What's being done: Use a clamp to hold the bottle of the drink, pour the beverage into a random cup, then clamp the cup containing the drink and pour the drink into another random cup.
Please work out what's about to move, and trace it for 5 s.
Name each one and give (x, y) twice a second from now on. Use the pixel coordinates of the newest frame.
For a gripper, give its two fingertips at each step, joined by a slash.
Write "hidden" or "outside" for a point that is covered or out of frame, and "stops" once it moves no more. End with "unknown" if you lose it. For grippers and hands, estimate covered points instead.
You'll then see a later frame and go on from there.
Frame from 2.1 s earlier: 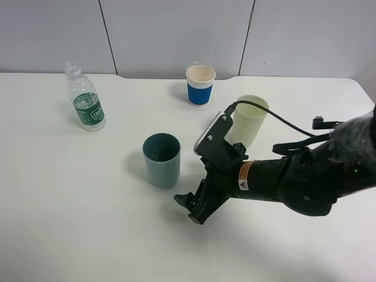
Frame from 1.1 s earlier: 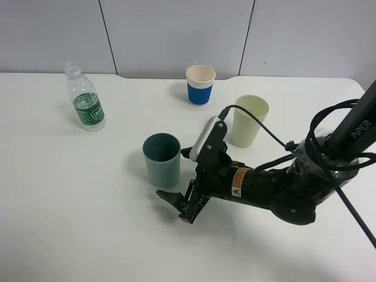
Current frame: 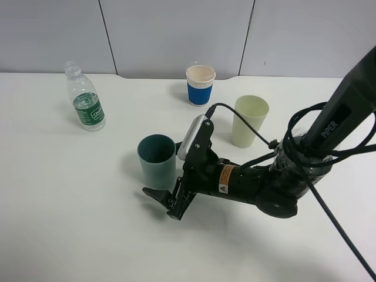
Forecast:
teal plastic cup: (157, 162) (156, 162) (156, 162) (156, 162) (156, 162) (156, 163) (155, 160) (155, 137) (170, 103) (209, 70) (245, 67)
black robot gripper: (143, 189)/(168, 145) (140, 187)/(166, 143) (142, 183)/(167, 140) (139, 182)/(165, 140) (137, 182)/(162, 139) (139, 183)/(162, 146) (140, 176)/(160, 147) (138, 153)/(158, 124) (151, 118)/(172, 92) (187, 82)/(207, 62) (223, 77)/(240, 57)

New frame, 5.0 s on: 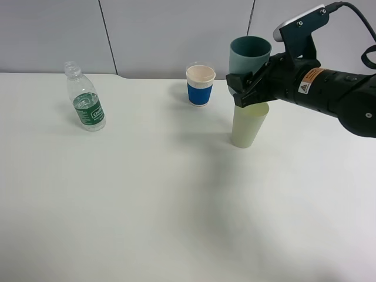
teal plastic cup: (248, 67) (253, 68) (278, 61) (290, 64) (288, 67) (289, 61) (285, 67) (279, 69) (277, 71) (279, 71) (281, 68)
black robot gripper: (226, 76)/(243, 57) (232, 78)/(248, 58) (257, 72)/(271, 52) (270, 77)/(283, 56) (270, 81)/(282, 59) (273, 78)/(283, 54) (273, 87)/(283, 59) (269, 91)/(279, 61) (269, 93)/(278, 61) (272, 93)/(280, 59) (274, 90)/(282, 56)

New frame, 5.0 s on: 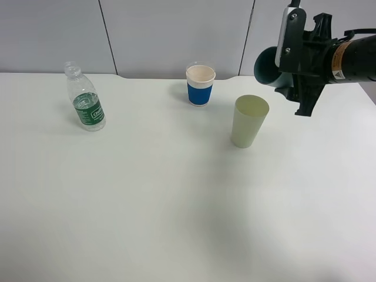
teal plastic cup: (281, 68) (283, 70) (284, 72) (285, 72) (289, 73) (291, 69) (289, 70) (288, 69) stops
black robot gripper: (274, 90)/(282, 56) (278, 91)/(285, 56) (280, 92)/(286, 56) (281, 92)/(287, 56) (285, 92)/(290, 56) (287, 89)/(292, 52) (286, 90)/(290, 53) (287, 88)/(289, 51) (288, 86)/(288, 49) (290, 86)/(288, 48) (293, 84)/(286, 47)

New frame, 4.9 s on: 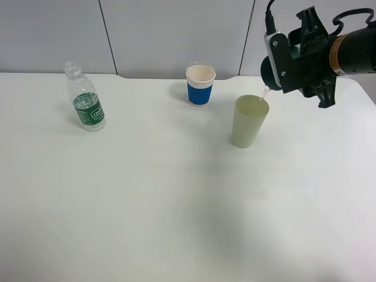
teal plastic cup: (288, 67) (285, 66) (285, 66) (281, 64) (263, 59) (230, 28) (183, 13) (155, 41) (154, 91) (144, 113) (140, 130)
black robot gripper: (293, 85)/(287, 47) (294, 83)/(281, 46) (297, 81)/(277, 47) (291, 80)/(273, 47) (262, 79)/(264, 47) (214, 44)/(229, 18) (158, 24)/(181, 2) (130, 52)/(154, 31) (134, 98)/(155, 80) (127, 123)/(146, 101) (125, 142)/(144, 119)

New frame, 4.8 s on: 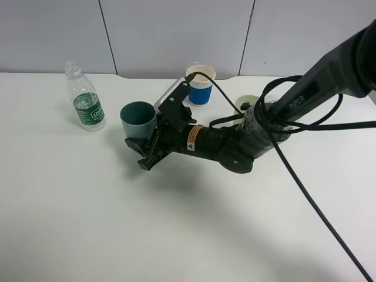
teal plastic cup: (139, 128) (140, 135) stops
black robot gripper: (125, 140)/(143, 116) (126, 147)/(144, 124) (126, 147)/(145, 124) (114, 131)/(143, 101) (129, 96)/(152, 76) (186, 56)/(194, 52) (260, 37)/(263, 34) (335, 15)/(337, 11) outside outside outside

